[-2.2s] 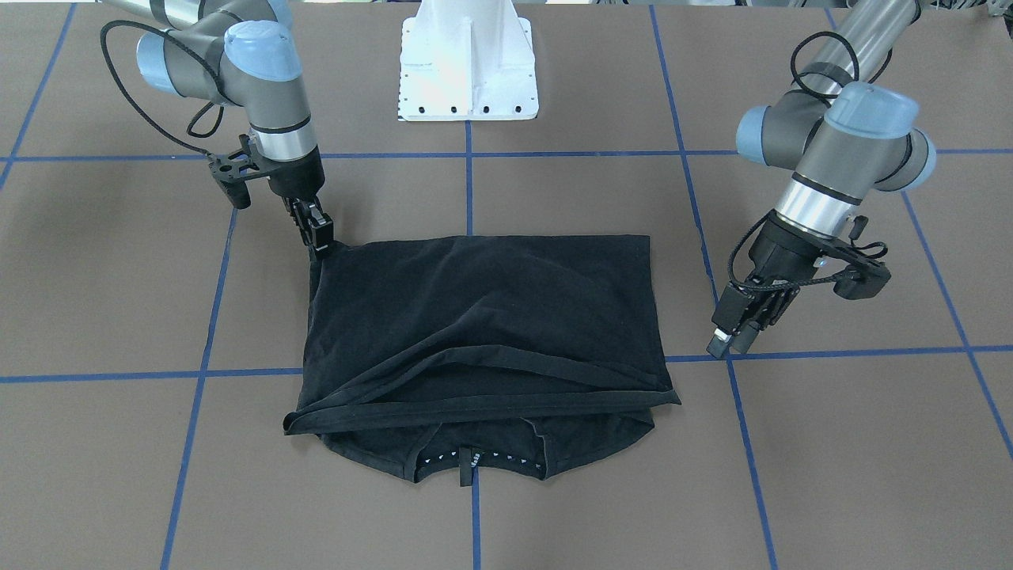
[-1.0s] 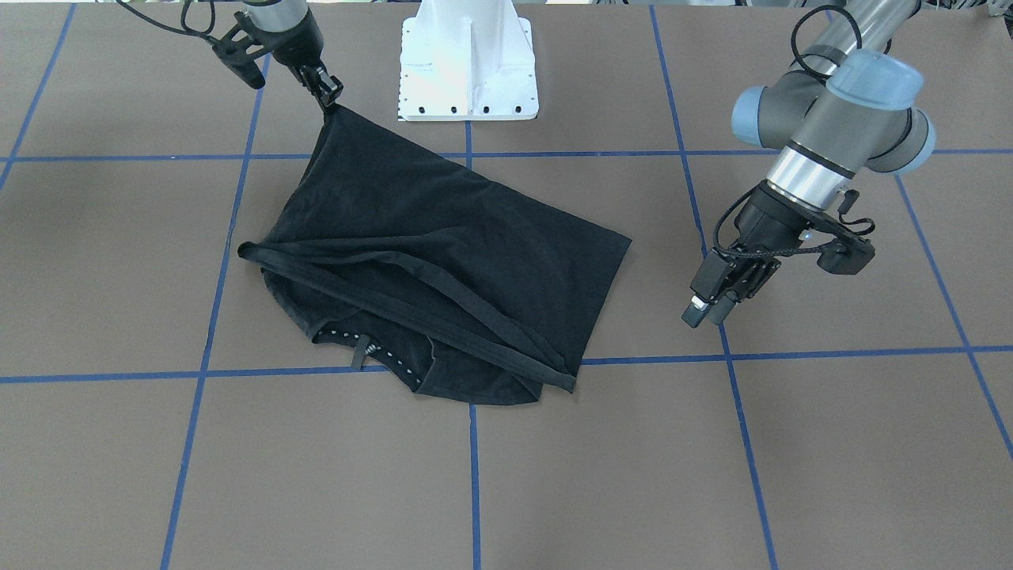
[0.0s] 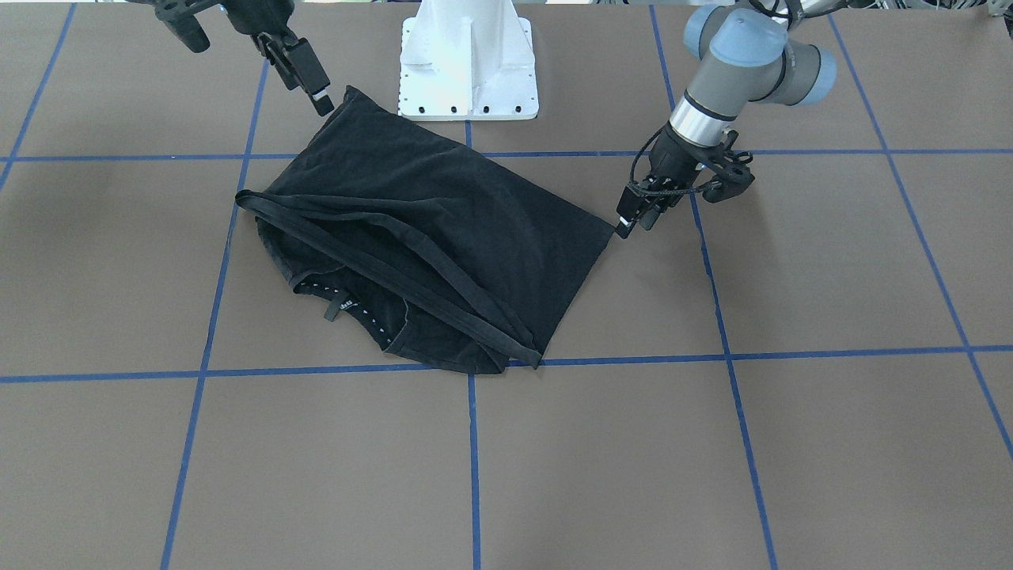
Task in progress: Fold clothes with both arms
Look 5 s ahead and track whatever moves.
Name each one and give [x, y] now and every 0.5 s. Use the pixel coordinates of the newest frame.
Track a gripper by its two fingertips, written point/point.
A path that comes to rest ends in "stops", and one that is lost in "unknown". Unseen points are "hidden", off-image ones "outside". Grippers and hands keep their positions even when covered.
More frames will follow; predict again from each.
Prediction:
black t-shirt: [423, 238] [423, 238] [423, 238] [424, 242] [431, 260] [438, 279] [442, 311] [445, 345] stops
robot's left gripper: [642, 229]/[620, 237] [619, 234]/[598, 240] [614, 227]/[594, 234] [612, 226]/[595, 232] [602, 231]/[602, 231] [601, 309]/[601, 309] [559, 456]/[559, 456] [555, 490]/[539, 493] [604, 405]/[543, 406] [661, 330]/[605, 325] [670, 321]/[615, 317]
robot's right gripper: [327, 112]/[297, 89] [324, 126]/[294, 102] [324, 140]/[293, 115] [323, 146]/[292, 121] [322, 150]/[291, 124] [322, 161]/[289, 136] [317, 170]/[282, 146] [335, 185]/[299, 161] [379, 180]/[330, 167] [390, 162]/[335, 169] [382, 172]/[338, 187]

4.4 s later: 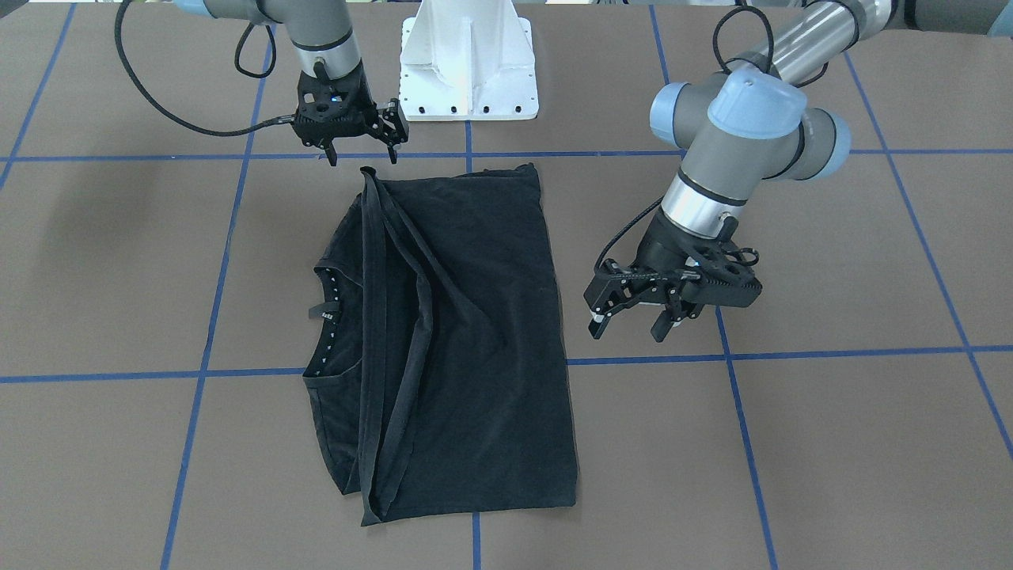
black t-shirt: [445, 345] [445, 345] [445, 345] [441, 338] [437, 332] [431, 325] [425, 318] stops
robot's left gripper: [656, 335]/[599, 331] [670, 321]/[614, 317] stops
robot's right gripper: [392, 161]/[337, 166] [381, 171]/[335, 186] [388, 180]/[354, 193] [372, 189]/[371, 190] [361, 187]/[360, 187] [338, 154]/[337, 154] [351, 162]/[326, 159] [371, 178]/[328, 159] [379, 194]/[349, 169] [373, 194]/[347, 168] [363, 196]/[339, 170]

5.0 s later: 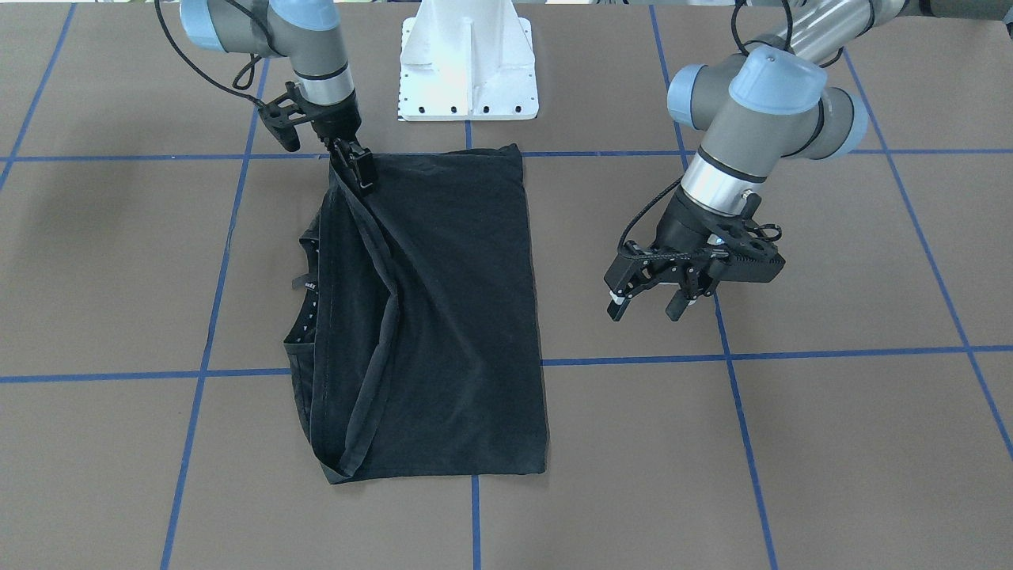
robot's left gripper: [666, 319]/[612, 317] [666, 317]/[612, 315] [666, 316]/[612, 314] [657, 309]/[605, 309] [586, 219]/[547, 220] [537, 165]/[508, 170] [528, 158]/[501, 164] [515, 160]/[502, 163] [502, 141]/[501, 141] [508, 164]/[508, 164] [534, 275]/[534, 275]
robot's right gripper: [364, 196]/[339, 170] [361, 196]/[339, 173] [353, 189]/[351, 187] [355, 181]/[354, 180] [348, 168]/[347, 166] [349, 162]/[348, 160] [349, 161]/[348, 160] [350, 161]/[349, 159] [348, 157]/[347, 156] [320, 162]/[318, 160] [317, 254]/[315, 251]

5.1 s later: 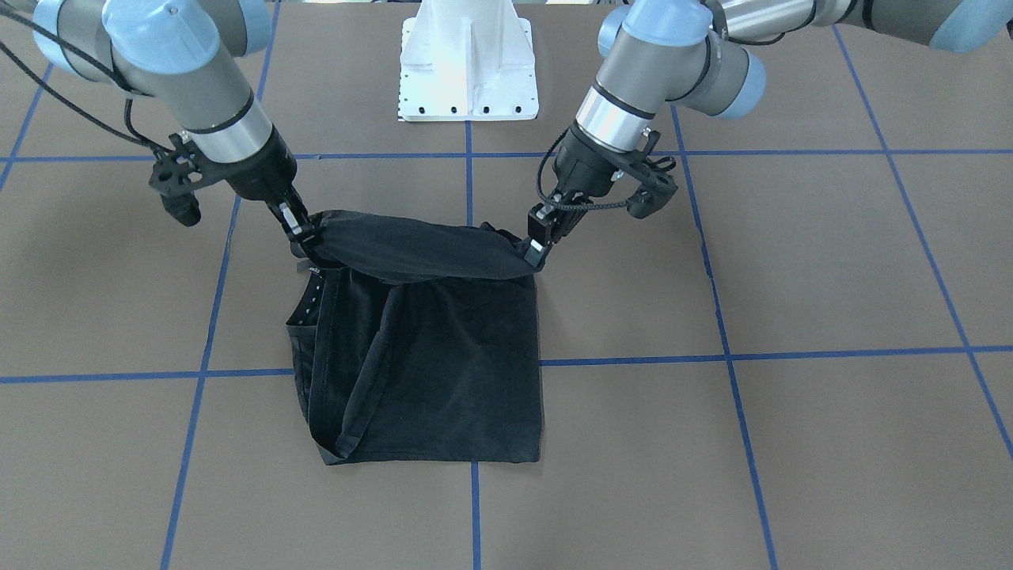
black t-shirt: [419, 337] [425, 369] [426, 391] [419, 394] stops
robot's left gripper: [541, 296]/[540, 297] [543, 381]/[543, 382] [580, 453]/[568, 464] [607, 462]/[570, 495] [607, 428]/[570, 453] [650, 363]/[614, 380] [659, 350]/[622, 368] [670, 345]/[635, 362] [684, 339]/[650, 356] stops
robot's right gripper: [320, 280]/[319, 277] [339, 360]/[338, 358] [322, 417]/[319, 414] [347, 463]/[315, 422] [413, 417]/[371, 376] [447, 378]/[432, 366] [463, 377]/[463, 377] [463, 429]/[463, 429] [433, 499]/[433, 499] [398, 533]/[398, 533] [347, 513]/[347, 513]

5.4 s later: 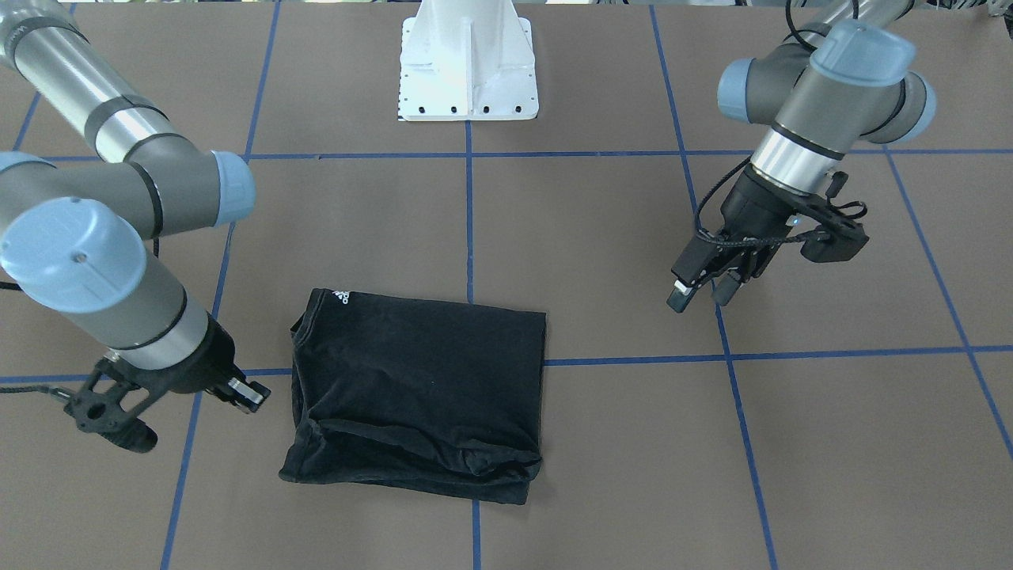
robot's left gripper: [713, 306]/[672, 312] [787, 255]/[734, 245] [933, 233]/[865, 215] outside/[964, 202] outside/[989, 199] outside/[996, 199] outside/[1001, 202] outside/[1006, 202] outside/[1009, 192] outside/[1008, 201] outside/[1009, 204]
robot's right gripper: [261, 415]/[261, 415] [106, 346]/[106, 346] outside outside outside outside outside stops

